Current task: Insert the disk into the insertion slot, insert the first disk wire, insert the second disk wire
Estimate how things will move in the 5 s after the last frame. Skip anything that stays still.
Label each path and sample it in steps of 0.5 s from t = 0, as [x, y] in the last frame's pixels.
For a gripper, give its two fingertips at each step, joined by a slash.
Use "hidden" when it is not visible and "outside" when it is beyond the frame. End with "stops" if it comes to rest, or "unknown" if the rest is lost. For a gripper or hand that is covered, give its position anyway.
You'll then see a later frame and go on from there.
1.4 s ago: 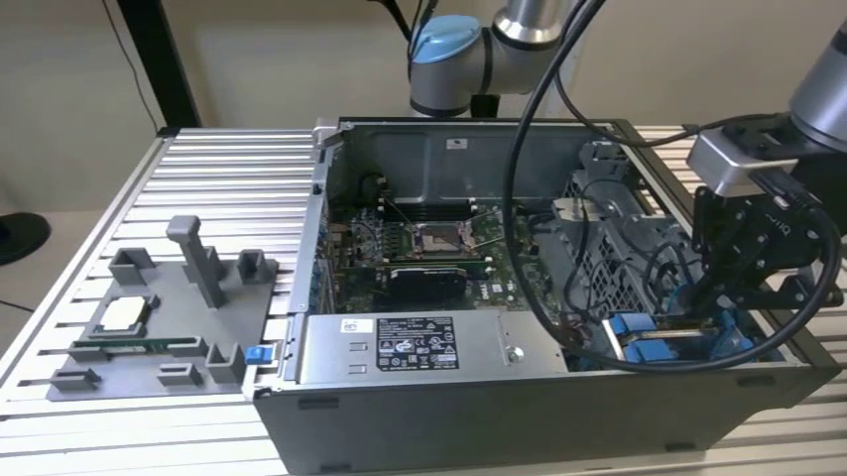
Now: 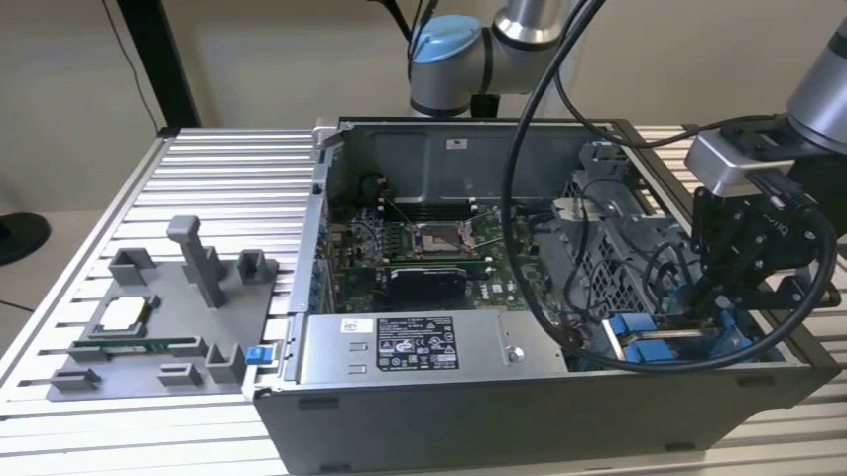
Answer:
gripper: [702, 304]/[702, 304] [702, 304]/[702, 304] [700, 306]/[700, 306] [698, 310]/[698, 310] [681, 273]/[728, 338] [679, 267]/[734, 342] [682, 263]/[737, 338] [686, 257]/[743, 332] [689, 252]/[747, 327] [692, 248]/[751, 324] [693, 246]/[753, 321]

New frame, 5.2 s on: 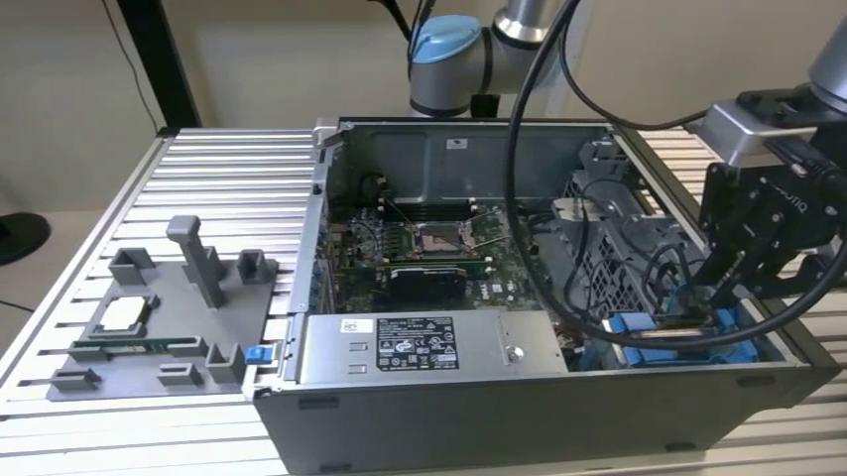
gripper: [693, 246]/[754, 321] [694, 244]/[755, 320] [695, 243]/[757, 318] [696, 241]/[758, 317] [697, 241]/[758, 316] [698, 239]/[760, 315] [698, 239]/[760, 315] [700, 239]/[762, 314] [702, 237]/[765, 312] stops

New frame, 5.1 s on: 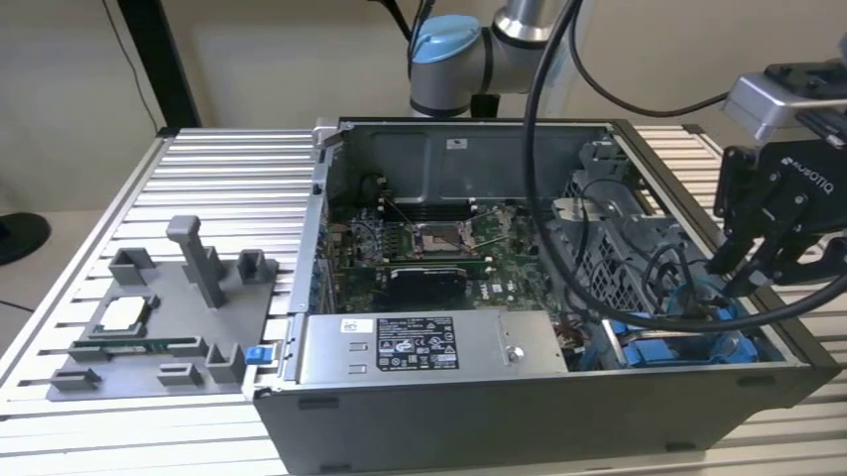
gripper: [706, 233]/[771, 309] [709, 233]/[775, 309] [713, 233]/[780, 310] [719, 233]/[786, 309] [724, 233]/[793, 309] stops

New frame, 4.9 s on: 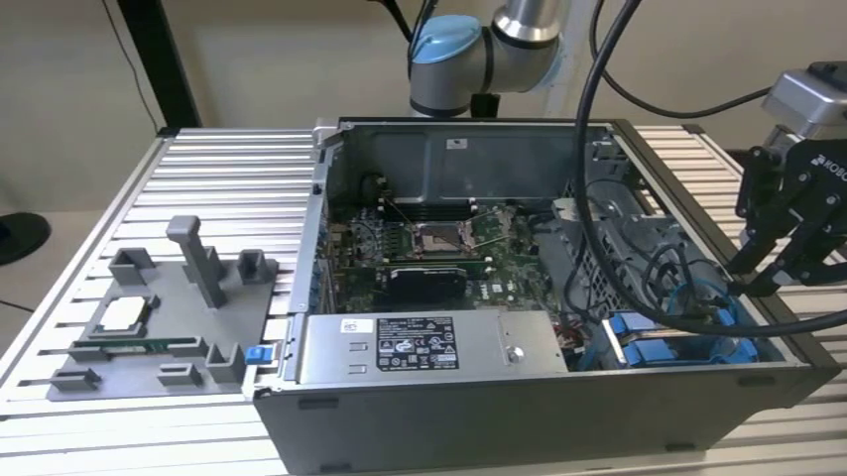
gripper: [726, 233]/[795, 309] [726, 234]/[795, 310] [726, 234]/[795, 310] [724, 236]/[791, 312] [722, 237]/[789, 313] [721, 237]/[787, 313] [721, 238]/[786, 314] [720, 237]/[785, 313] [740, 281]/[740, 281] stops

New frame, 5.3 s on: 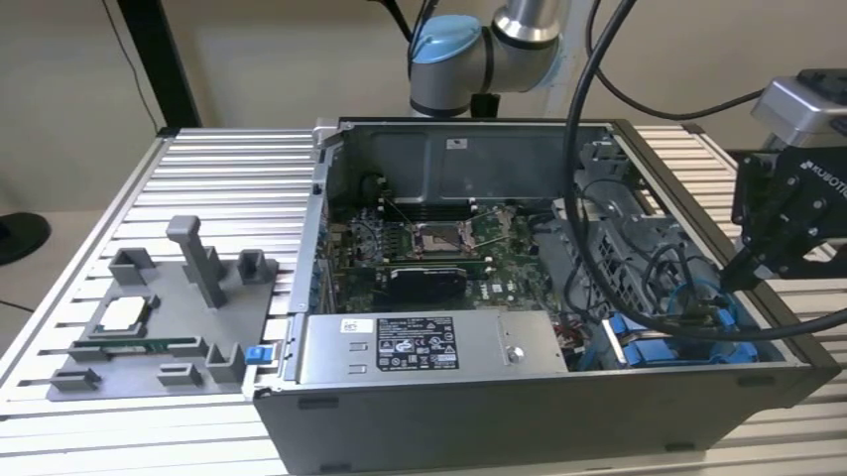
blue disk data cable: [692, 286] [690, 285] [687, 284] [684, 283] [679, 281] [674, 282] [670, 284] [669, 287] stops
gripper: [737, 278]/[737, 278] [732, 271]/[732, 271] [723, 269]/[723, 269] [712, 265]/[712, 265] [703, 262]/[703, 262] [686, 267]/[686, 267] [679, 275]/[679, 275] [675, 283]/[675, 283] [677, 292]/[677, 292] stops

